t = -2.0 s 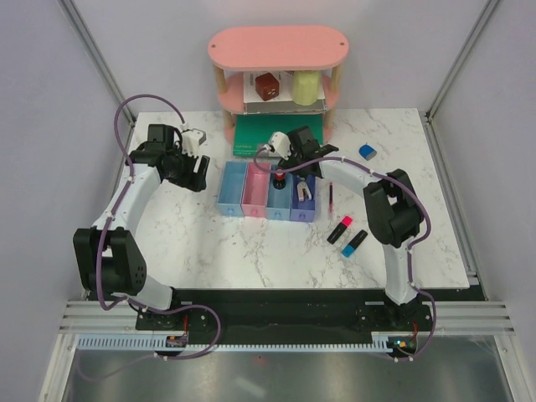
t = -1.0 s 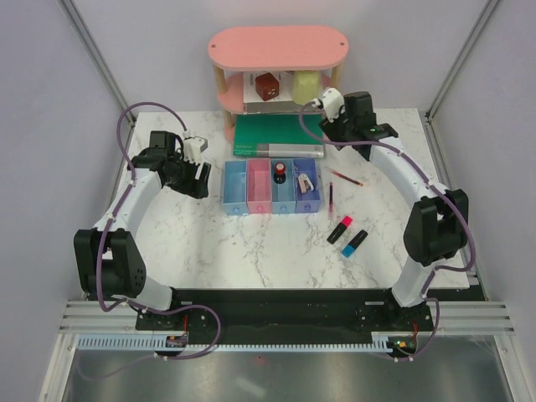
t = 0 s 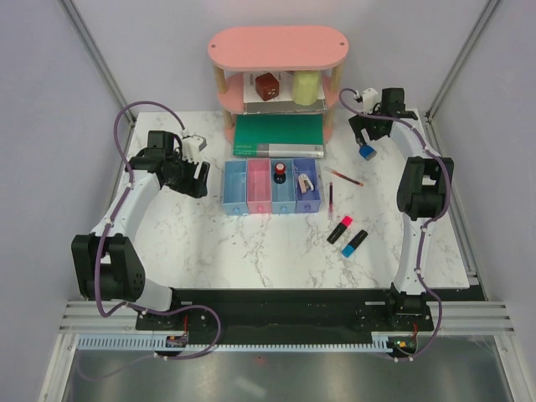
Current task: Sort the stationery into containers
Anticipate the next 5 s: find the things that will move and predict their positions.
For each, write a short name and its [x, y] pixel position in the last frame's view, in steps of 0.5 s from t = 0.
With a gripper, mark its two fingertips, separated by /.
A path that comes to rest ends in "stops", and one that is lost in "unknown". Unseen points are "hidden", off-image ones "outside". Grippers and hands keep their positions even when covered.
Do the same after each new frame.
small blue eraser block: [368, 152] [369, 152] [372, 154] [370, 161] [346, 163] [311, 168] [286, 186] [281, 188] [282, 192] stops
robot's right gripper: [358, 141]/[378, 130] [362, 153]/[381, 142] [364, 162]/[380, 150] [369, 162]/[378, 155] [362, 163]/[370, 155] [310, 178]/[316, 168] [286, 197]/[291, 187] [282, 195]/[287, 186] [283, 190]/[291, 173] [314, 176]/[325, 161] [337, 180]/[349, 167]

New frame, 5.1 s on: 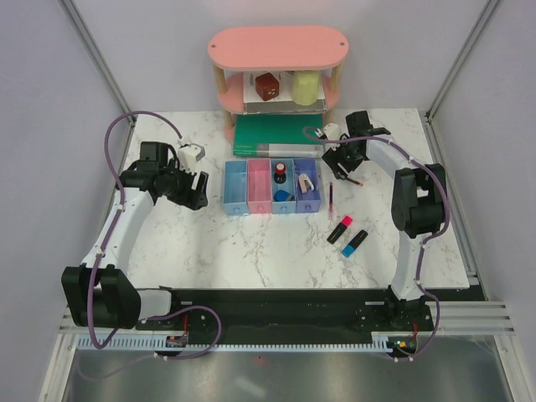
red pen with orange end: [344, 177] [344, 177] [344, 177] [349, 183] [349, 169] [305, 165] [264, 160] [259, 168] [259, 179] [253, 188] [253, 188]
robot's left gripper: [187, 194]/[206, 203] [187, 197]/[205, 206] [187, 197]/[205, 206] [186, 196]/[205, 205] [186, 195]/[205, 205] [184, 194]/[203, 204] [182, 199]/[201, 210] stops
robot's right gripper: [337, 177]/[348, 164] [336, 172]/[347, 160] [336, 177]/[345, 168] [342, 177]/[342, 177] [348, 164]/[348, 164] [295, 160]/[295, 160] [261, 155]/[261, 155] [252, 164]/[252, 164] [255, 173]/[260, 170] [266, 170]/[273, 165] [323, 171]/[331, 166]

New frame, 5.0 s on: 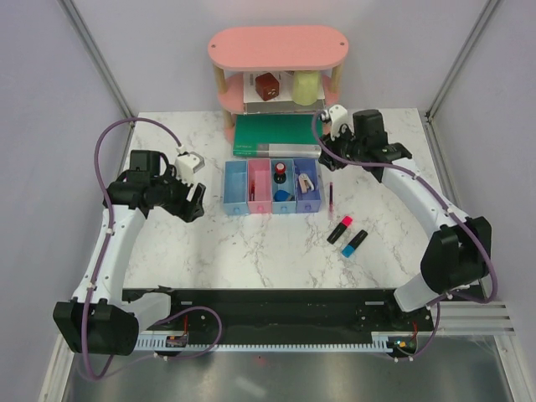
dark pink pen with clear cap: [331, 200] [331, 200] [330, 201] [333, 198] [353, 178] hidden [338, 157] [304, 166] [296, 168] [293, 168] [288, 170]
robot's left gripper: [185, 199]/[203, 212] [183, 198]/[201, 211] [181, 196]/[199, 211] [181, 197]/[198, 211] [184, 195]/[201, 210] [215, 186]/[225, 197] [251, 168]/[255, 179] [266, 165]/[267, 178] [272, 168]/[273, 181] [275, 175]/[275, 177] [275, 179]/[275, 180]
robot's right gripper: [320, 161]/[327, 155] [330, 199]/[336, 194] [328, 206]/[334, 203] [330, 203]/[330, 203] [355, 184]/[355, 184] [374, 154]/[374, 154] [350, 156]/[350, 156] [312, 164]/[312, 164] [295, 169]/[295, 169] [288, 169]/[288, 169] [289, 175]/[282, 158]

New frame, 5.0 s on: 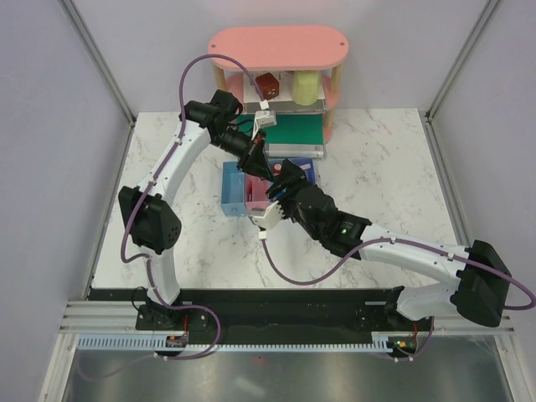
dark pink pen with clear cap: [289, 170] [275, 173] [254, 168] [253, 173] [252, 179] [259, 185] [266, 188] stops
black highlighter with pink cap: hidden hidden [340, 229] [340, 229] [340, 229] [340, 229] [340, 229] [340, 229] [339, 229] [336, 224] [332, 218]
robot's left gripper: [274, 179]/[274, 179] [269, 186]/[269, 186] [246, 175]/[247, 175] [246, 176]/[246, 177] [247, 187]/[248, 187] [250, 188]/[261, 193] [251, 182]/[262, 188] [242, 174]/[253, 181] [240, 170]/[251, 178] [236, 167]/[247, 176] [234, 170]/[245, 179]
robot's right gripper: [289, 174]/[283, 161] [290, 173]/[292, 144] [335, 163]/[360, 140] [340, 197]/[363, 176] [341, 204]/[363, 182] [334, 212]/[354, 192] [336, 226]/[357, 213] [332, 233]/[350, 222] [332, 241]/[349, 231] [328, 234]/[344, 225] [321, 226]/[340, 217]

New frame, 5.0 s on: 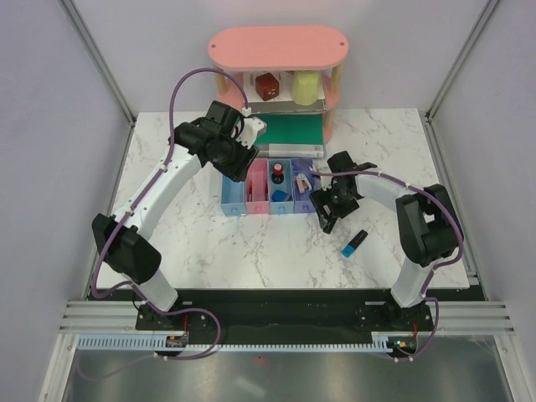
four-compartment pastel organizer: [270, 186] [270, 186] [270, 186] [270, 186] [271, 186] [281, 187] [293, 186] [298, 186] stops
black stamp with red top: [277, 173] [277, 173] [277, 173] [277, 173] [278, 173] [288, 173] hidden [302, 172] stops
small white stapler: [303, 183] [303, 183] [303, 183] [303, 183] [304, 183] [314, 182] [325, 181] [329, 180] stops
small blue eraser block: [281, 196] [281, 196] [281, 196] [281, 196] [282, 196] [293, 196] [304, 195] [308, 194] stops
red pen with orange end: [250, 188] [250, 188] [250, 188] [250, 188] [251, 188] [261, 190] [272, 189] [276, 188] stops
dark pink pen with clear cap: [266, 188] [266, 188] [266, 188] [266, 188] [267, 188] [273, 189] [283, 188] stops
black highlighter with pink cap: [332, 218] [331, 216] [335, 215] [341, 200] [330, 169] [310, 164] [294, 168] [284, 175] [269, 180] [261, 184] [257, 190]
robot's left gripper: [234, 170]/[245, 178] [232, 173]/[243, 182] [218, 181]/[230, 189] [196, 177]/[208, 183] [202, 182]/[212, 187] [218, 181]/[228, 187] [234, 181]/[243, 188] [236, 173]/[246, 179] [224, 168]/[236, 175] [216, 174]/[228, 181] [214, 175]/[227, 183]
robot's right gripper: [322, 226]/[340, 217] [324, 222]/[334, 217] [330, 218]/[335, 216] [340, 205]/[345, 202] [330, 172]/[334, 169] [308, 168]/[312, 165] [291, 167]/[294, 164] [283, 178]/[286, 175] [267, 187]/[270, 184] [259, 185]/[263, 183] [259, 189]/[269, 179]

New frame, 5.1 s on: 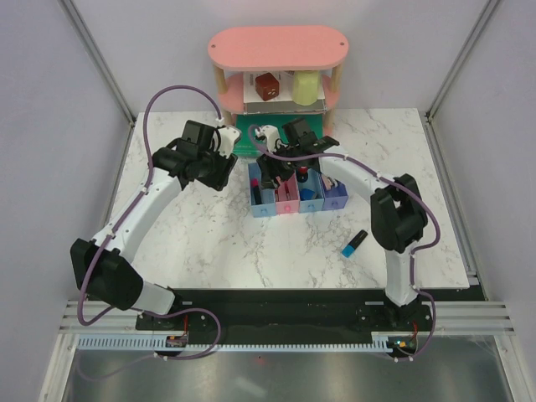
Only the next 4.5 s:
black highlighter with blue cap: [354, 244] [354, 244] [354, 244] hidden hidden hidden hidden [274, 198] [257, 190] [260, 191]
robot's left gripper: [214, 175]/[227, 183] [209, 179]/[221, 188] [206, 181]/[218, 192] [200, 186]/[212, 197] [198, 188]/[209, 199] [195, 188]/[207, 200] [194, 190]/[206, 202] [201, 194]/[212, 207] stops
robot's right gripper: [262, 187]/[272, 176] [328, 211]/[331, 190] [375, 264]/[368, 245] [361, 256]/[353, 241] [357, 255]/[352, 247] [355, 256]/[351, 249] [317, 227]/[317, 219] [264, 193]/[265, 187] [252, 192]/[254, 187] [255, 193]/[258, 184]

